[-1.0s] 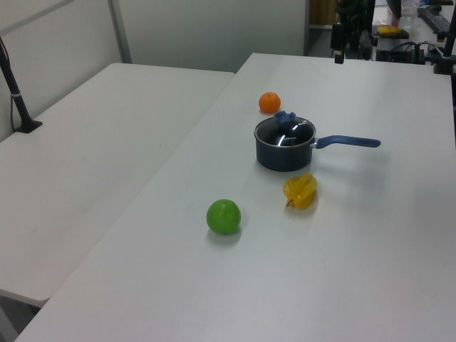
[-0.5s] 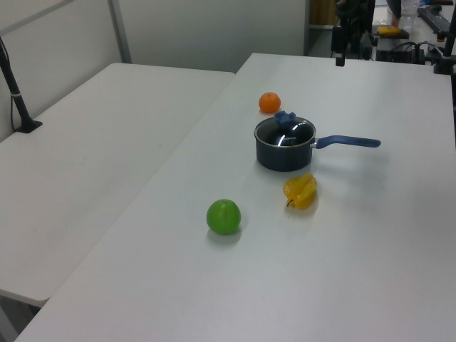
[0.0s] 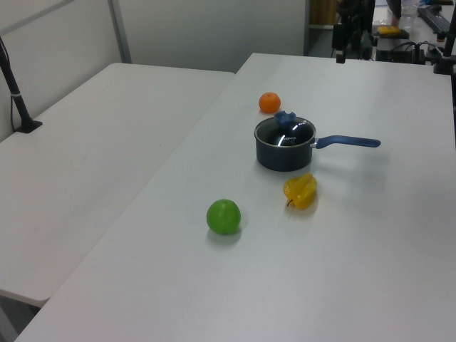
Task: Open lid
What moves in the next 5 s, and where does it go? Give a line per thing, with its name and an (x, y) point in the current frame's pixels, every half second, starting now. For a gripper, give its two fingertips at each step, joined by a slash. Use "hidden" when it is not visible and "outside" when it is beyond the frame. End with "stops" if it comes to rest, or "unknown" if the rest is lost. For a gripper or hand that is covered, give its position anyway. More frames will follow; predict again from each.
glass lid with blue knob: (285, 130) (285, 130) (285, 130) (285, 130) (285, 130) (285, 130) (285, 130) (283, 130) (282, 123) (283, 111) (295, 99)
gripper: (354, 51)/(340, 63) (353, 52)/(340, 63) (324, 72)/(313, 84) (302, 96)/(290, 108) (296, 105)/(285, 118) (293, 108)/(282, 121) (290, 113)/(282, 123) (287, 116)/(280, 125) (285, 109)/(278, 118) (287, 98)/(279, 106) (300, 84)/(292, 91)

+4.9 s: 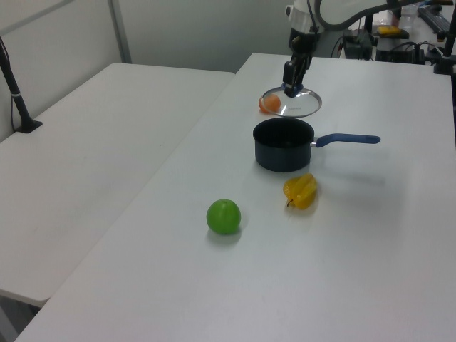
glass lid with blue knob: (291, 101) (312, 88) (329, 83) (329, 95) (326, 110) (325, 116) (325, 119) stops
gripper: (296, 87)/(288, 94) (317, 71)/(309, 78) (334, 70)/(326, 77) (334, 82)/(326, 89) (329, 98)/(322, 105) (329, 106)/(322, 113) (328, 106)/(322, 114) (328, 106)/(322, 114) (330, 102)/(321, 114) (334, 81)/(323, 92) (335, 67)/(320, 80)

